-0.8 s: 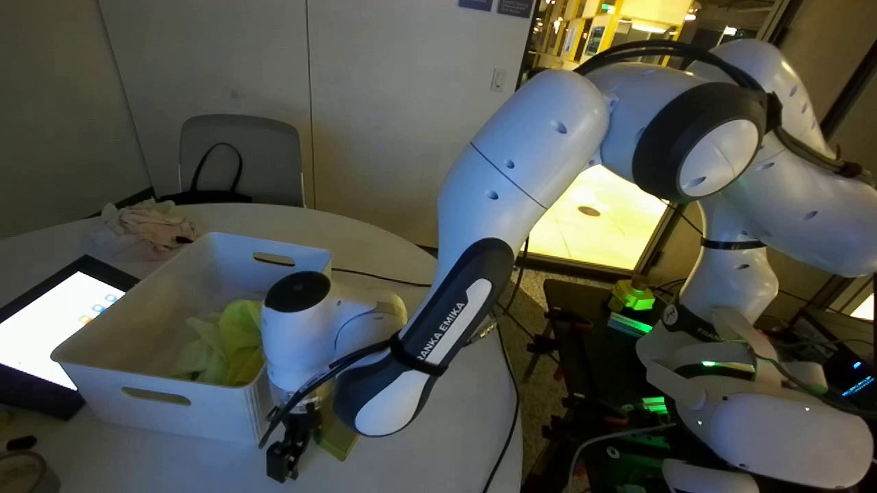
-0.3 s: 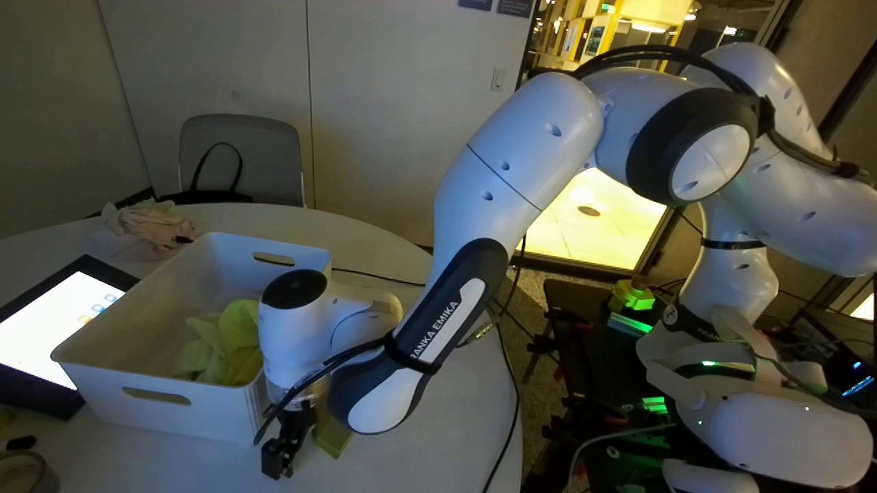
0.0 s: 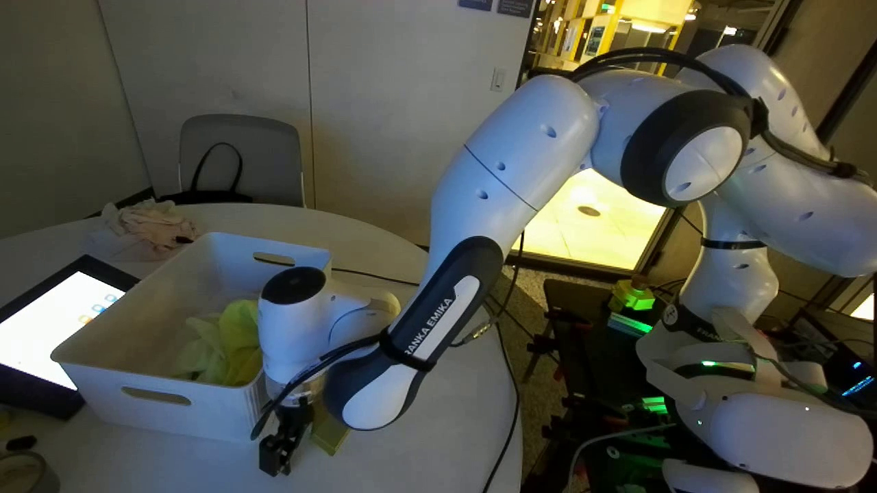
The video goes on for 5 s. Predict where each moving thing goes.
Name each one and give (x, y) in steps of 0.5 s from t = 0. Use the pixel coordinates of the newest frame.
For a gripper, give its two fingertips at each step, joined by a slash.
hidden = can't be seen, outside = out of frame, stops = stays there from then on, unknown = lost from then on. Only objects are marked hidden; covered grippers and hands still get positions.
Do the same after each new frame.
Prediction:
green and white marker: hidden hidden (278, 440) (290, 425) (303, 411) (315, 391) (327, 350) (334, 318) (333, 298) (334, 303) (336, 308)
gripper: (320, 423)/(286, 468) (319, 417)/(284, 458) (303, 428)/(287, 446) (300, 431)/(292, 440) (308, 426)/(301, 435) (329, 393)/(321, 402) (340, 353)/(332, 361) (340, 326)/(332, 330) (338, 301)/(330, 304) (341, 307)/(333, 310) (339, 318)/(331, 320)

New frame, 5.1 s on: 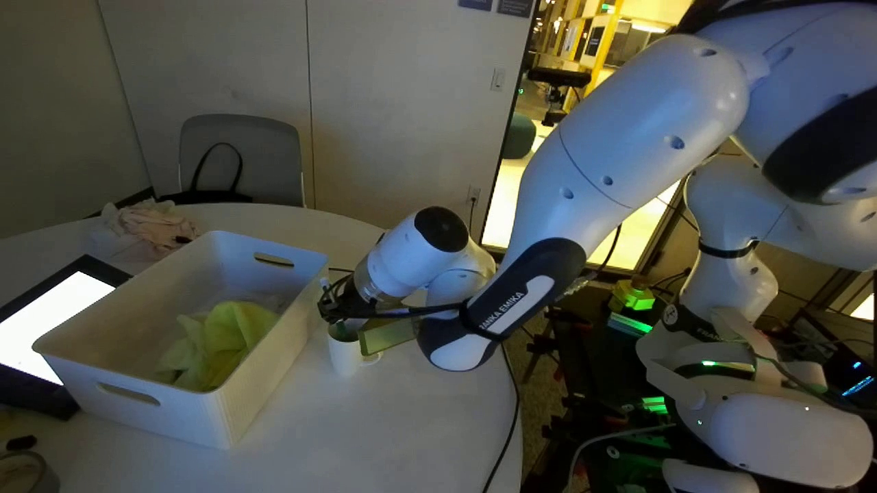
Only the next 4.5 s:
green and white marker: (336, 308) (340, 309) (340, 306) (342, 308) (346, 315) (347, 322) (348, 329) stops
gripper: (339, 318)/(331, 321) (345, 322)/(336, 324) (346, 316)/(337, 319) (348, 322)/(340, 326) (354, 322)/(341, 328) (339, 322)/(302, 342) (343, 299)/(302, 326) (413, 236)/(381, 262) (456, 195)/(433, 223) (511, 107)/(496, 116)

